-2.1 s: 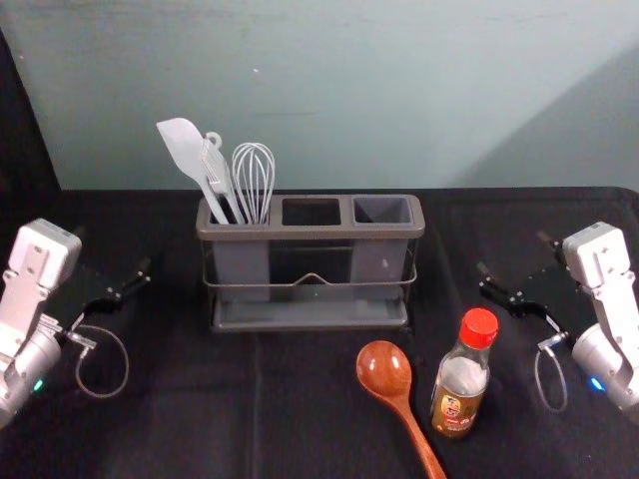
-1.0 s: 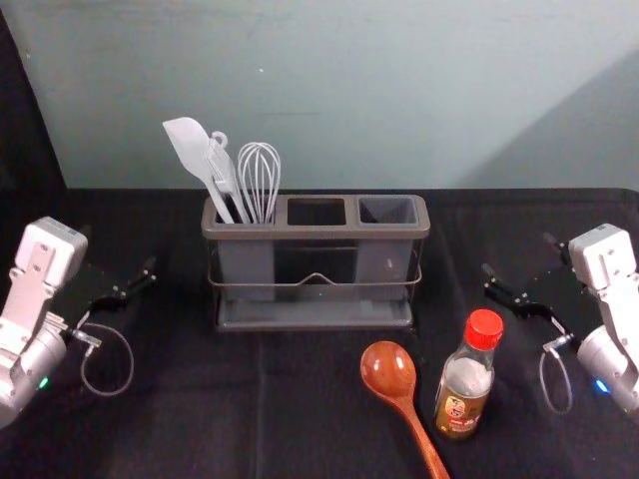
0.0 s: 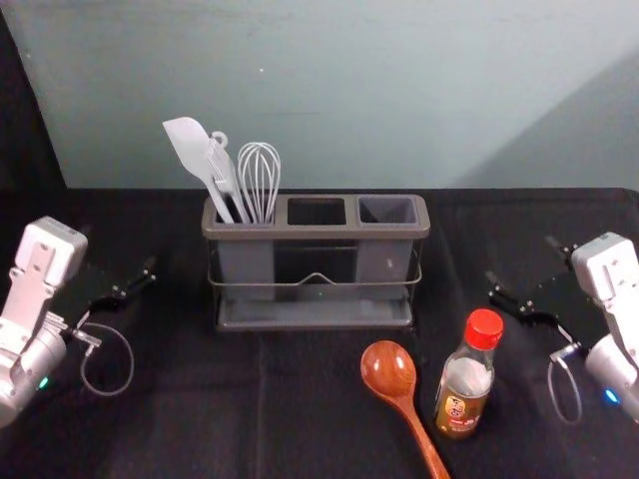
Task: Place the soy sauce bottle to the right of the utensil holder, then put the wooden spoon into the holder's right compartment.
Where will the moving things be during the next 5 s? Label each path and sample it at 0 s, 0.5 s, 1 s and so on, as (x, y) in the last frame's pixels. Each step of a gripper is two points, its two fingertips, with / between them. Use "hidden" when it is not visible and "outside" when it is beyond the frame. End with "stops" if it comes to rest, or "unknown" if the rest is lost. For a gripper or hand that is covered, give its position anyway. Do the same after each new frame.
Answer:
soy sauce bottle with red cap: (466, 376) (466, 376) (466, 376) (466, 376) (466, 376) (466, 376) (466, 376) (473, 370) (476, 343) (473, 306) (464, 276)
robot's right gripper: (489, 275)/(545, 242) (525, 339)/(580, 295) (517, 375)/(565, 320) (461, 356)/(507, 304) (445, 350)/(492, 301) (443, 348)/(490, 300) (449, 341)/(481, 307) (458, 334)/(476, 315) (476, 300)/(493, 282) (464, 265)/(482, 251) (457, 225)/(475, 211)

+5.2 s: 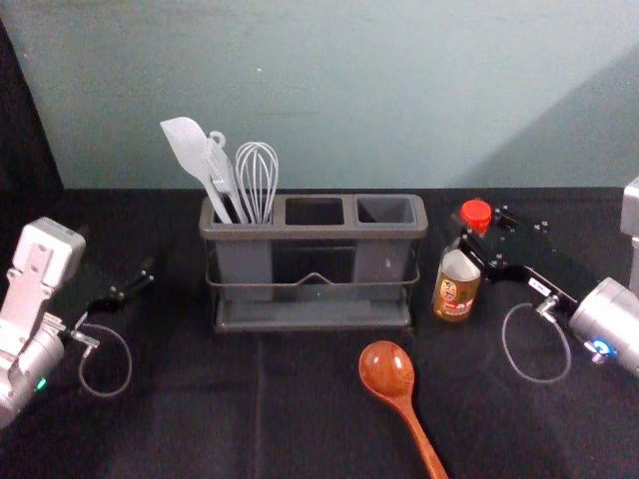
soy sauce bottle with red cap: (460, 263) (453, 261) (446, 259) stops
robot's right gripper: (453, 218)/(471, 205) (442, 213)/(460, 201) (437, 214)/(455, 202) (436, 215)/(453, 202) (442, 216)/(485, 183) (421, 287)/(479, 237) (380, 357)/(432, 307) (378, 360)/(429, 309) (380, 367)/(432, 319) (400, 392)/(459, 354) (374, 389)/(427, 357)

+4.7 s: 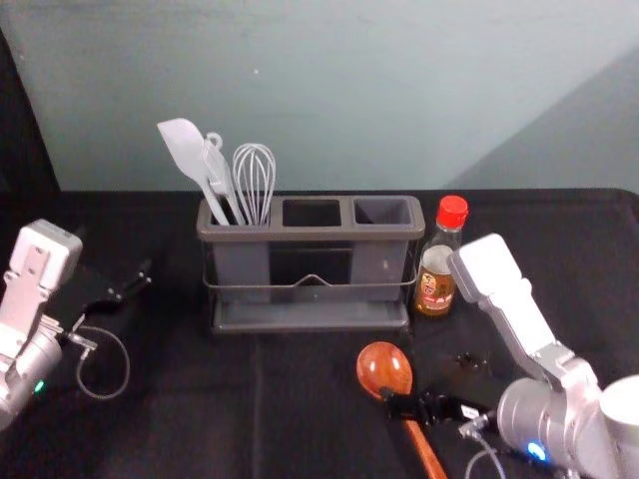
wooden spoon: (398, 402) (401, 402) (397, 400) (398, 399) (398, 399) (401, 395) (409, 384) (418, 366) (456, 379) (461, 379) (453, 337)
robot's right gripper: (389, 394)/(444, 361) (366, 381)/(419, 349) (356, 373)/(409, 343) (352, 376)/(404, 345) (353, 377)/(405, 346) (352, 376)/(401, 347) (360, 355)/(407, 327) (359, 334)/(406, 285) (403, 354)/(455, 289) (416, 357)/(471, 291) (414, 352)/(468, 285)

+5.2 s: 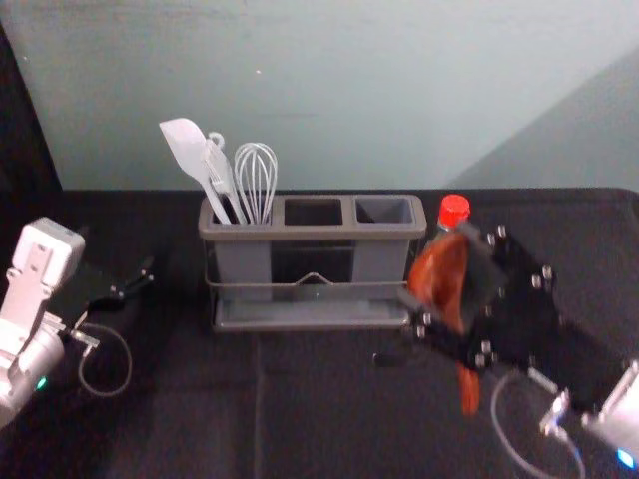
wooden spoon: (447, 309) (419, 192) (394, 105) (384, 141) (374, 177) (378, 199) (377, 208) (373, 208) (368, 208) stops
robot's right gripper: (401, 293)/(453, 227) (382, 142)/(436, 83) (363, 62)/(418, 10) (348, 80)/(401, 35) (345, 141)/(393, 100) (349, 176)/(395, 139) (349, 182)/(395, 143) (355, 161)/(415, 110) (387, 134)/(461, 72) (492, 97)/(575, 59) (533, 171)/(605, 142)

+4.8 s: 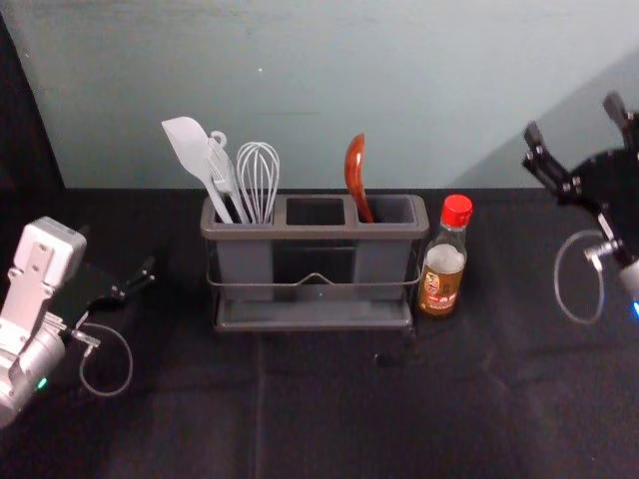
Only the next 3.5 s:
robot's right gripper: (529, 127)/(608, 96) (523, 224)/(587, 199) (511, 241)/(571, 214) stops

